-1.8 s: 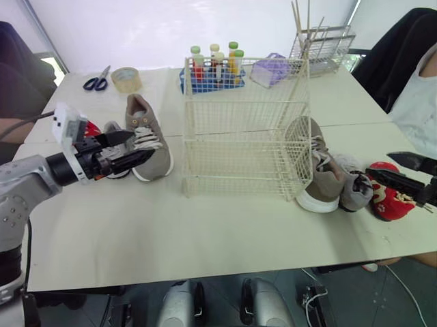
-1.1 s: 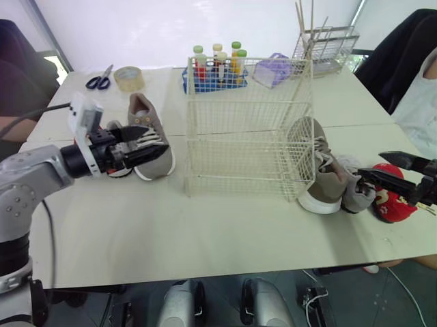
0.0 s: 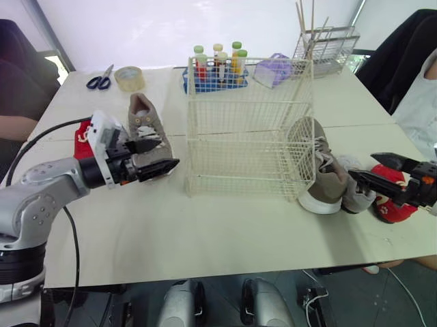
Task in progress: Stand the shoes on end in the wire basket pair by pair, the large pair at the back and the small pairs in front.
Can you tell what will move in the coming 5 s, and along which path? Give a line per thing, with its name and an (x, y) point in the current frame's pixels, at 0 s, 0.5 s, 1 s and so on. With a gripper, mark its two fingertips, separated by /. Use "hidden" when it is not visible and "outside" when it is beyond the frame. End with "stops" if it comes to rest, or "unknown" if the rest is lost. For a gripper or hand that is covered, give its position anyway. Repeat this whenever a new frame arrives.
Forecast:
large grey sneaker: (318, 166) (318, 166) (318, 166) (316, 166) (313, 166) (354, 89) (358, 31) (273, 72) (229, 99) (223, 109) (236, 100)
left gripper: (163, 142)/(180, 160) (161, 143)/(178, 162) (190, 141)/(202, 166) (209, 138)/(218, 167) (213, 137)/(223, 166) (218, 127)/(229, 155) (207, 96)/(217, 119) (167, 86)/(179, 95) (157, 91)/(168, 91) (166, 104)/(175, 99) (175, 104)/(182, 97)
right gripper: (348, 172)/(370, 155) (346, 173)/(368, 156) (328, 179)/(356, 168) (318, 182)/(342, 176) (322, 181)/(328, 177) (369, 117)/(372, 106) (389, 31)/(395, 26) (321, 76)/(326, 62) (284, 102)/(287, 87) (282, 108)/(289, 78) (292, 101)/(306, 57)

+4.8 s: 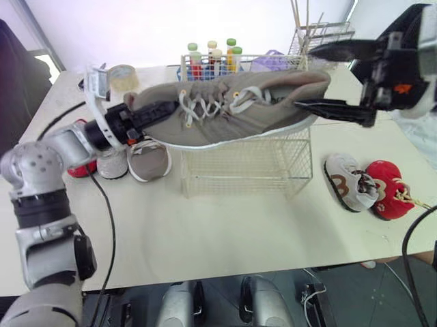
large grey sneaker: (229, 109) (246, 86) (263, 64) (271, 54) (272, 53) (274, 52) (281, 47) (293, 40) (305, 33) (291, 50) (292, 63)
white wire basket: (246, 127) (248, 127) (249, 127) (250, 127) (250, 127) (250, 127) (249, 127) (247, 127) (246, 127) (249, 126) (256, 124)
left gripper: (172, 110)/(180, 104) (179, 96)/(185, 88) (185, 81)/(190, 72) (189, 75)/(194, 66) (191, 75)/(197, 66) (194, 75)/(199, 67) (196, 83)/(204, 80) (197, 97)/(209, 102) (199, 110)/(215, 123) (202, 110)/(219, 122) (204, 110)/(223, 122)
right gripper: (293, 104)/(307, 52) (290, 98)/(304, 64) (287, 92)/(301, 77) (283, 82)/(298, 76) (280, 71)/(295, 67) (277, 59)/(292, 58) (286, 44)/(299, 43) (305, 26)/(314, 24) (324, 8)/(329, 5) (293, 59)/(304, 41) (288, 77)/(301, 51)

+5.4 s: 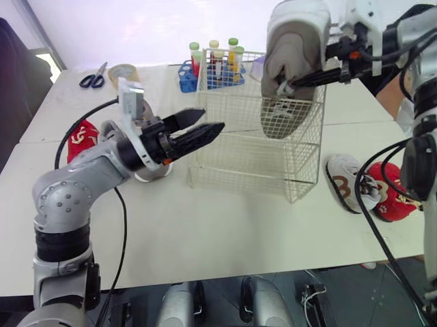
large grey sneaker: (295, 68) (294, 78) (280, 83) (287, 83) (296, 82) (294, 82) (292, 82) (279, 79) (276, 78) stops
white wire basket: (258, 125) (254, 129) (243, 134) (247, 135) (251, 135) (249, 135) (250, 135) (245, 134) stops
small white shoe with brown logo: (351, 183) (349, 182) (342, 178) (346, 180) stops
left gripper: (206, 111)/(225, 125) (212, 118)/(231, 136) (211, 115)/(230, 134) (213, 127)/(231, 146) (209, 122)/(227, 140) (174, 97)/(191, 111) (160, 113)/(164, 116) (173, 138)/(175, 143) (148, 140)/(151, 144) (111, 108)/(115, 111) (112, 98)/(116, 102)
right gripper: (290, 84)/(304, 59) (290, 95)/(304, 72) (277, 101)/(291, 77) (286, 103)/(300, 75) (311, 103)/(326, 66) (349, 85)/(362, 56) (322, 109)/(325, 105) (304, 98)/(309, 94) (323, 104)/(327, 101) (320, 99)/(322, 94) (297, 94)/(299, 89)

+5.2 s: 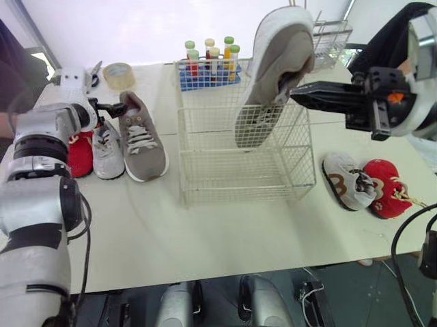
large grey sneaker: (275, 76) (277, 76) (276, 76) (280, 76) (283, 77) (287, 79) (287, 79) (287, 80) (286, 82) (285, 84) (283, 83)
large grey sneaker: (143, 138) (144, 136) (139, 126) (138, 68) (166, 6) (209, 12) (224, 24) (232, 38) (233, 58) (222, 76) (216, 83)
white wire basket: (246, 133) (247, 132) (246, 132) (248, 131) (251, 131) (255, 132) (255, 132) (255, 132) stops
left gripper: (123, 105)/(126, 109) (126, 108)/(130, 112) (123, 96)/(125, 104) (115, 43)/(119, 47) (141, 0)/(148, 0) (193, 0)/(201, 0) (207, 0)/(216, 0) (208, 0)/(218, 0) (207, 19)/(217, 21) (203, 57)/(210, 61) (194, 76)/(205, 82)
right gripper: (289, 95)/(291, 91) (285, 107)/(287, 102) (284, 106)/(286, 101) (284, 110)/(285, 105) (287, 115)/(288, 110) (290, 117)/(292, 112) (294, 119)/(296, 115) (300, 121)/(302, 117) (298, 121)/(300, 117) (295, 118)/(297, 114) (293, 117)/(295, 113)

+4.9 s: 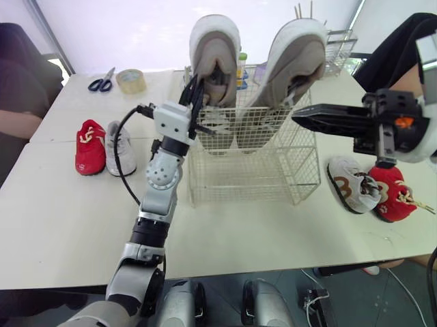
small white shoe with brown logo: (353, 185) (355, 185) (355, 185) (355, 185) (354, 185) (355, 185) (355, 184) (370, 154) (382, 76) (331, 48) (254, 99)
left gripper: (197, 74)/(204, 78) (183, 86)/(206, 100) (183, 107)/(209, 129) (204, 140)/(214, 169) (215, 146)/(222, 175) (220, 149)/(227, 180) (226, 151)/(234, 183) (228, 144)/(236, 173) (228, 124)/(233, 146) (221, 100)/(224, 112) (203, 90)/(212, 91)
right gripper: (291, 118)/(293, 113) (302, 116)/(304, 111) (319, 132)/(330, 127) (345, 175)/(375, 167) (349, 194)/(382, 188) (343, 196)/(374, 189) (347, 194)/(369, 187) (372, 169)/(386, 161) (392, 96)/(414, 80) (353, 67)/(376, 46) (285, 121)/(294, 100)

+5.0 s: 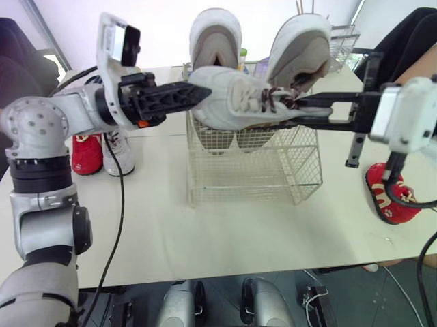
small white shoe with brown logo: (254, 99) (242, 108) (249, 93) (259, 48) (267, 46) (268, 46) (268, 45) (306, 63) (311, 89) (292, 126) (284, 129)
left gripper: (203, 90)/(212, 91) (206, 107)/(214, 106) (210, 95)/(218, 91) (218, 65)/(224, 58) (227, 64)/(232, 58) (229, 68)/(235, 63) (229, 72)/(235, 67) (213, 88)/(221, 93) (213, 88)/(223, 95) (216, 87)/(226, 93) (216, 86)/(227, 92)
right gripper: (285, 121)/(294, 100) (279, 123)/(281, 104) (301, 113)/(318, 46) (326, 97)/(326, 89) (294, 60)/(305, 63) (287, 39)/(299, 43) (285, 29)/(297, 32) (310, 56)/(322, 51) (302, 90)/(314, 82) (300, 125)/(309, 104) (285, 142)/(295, 114)

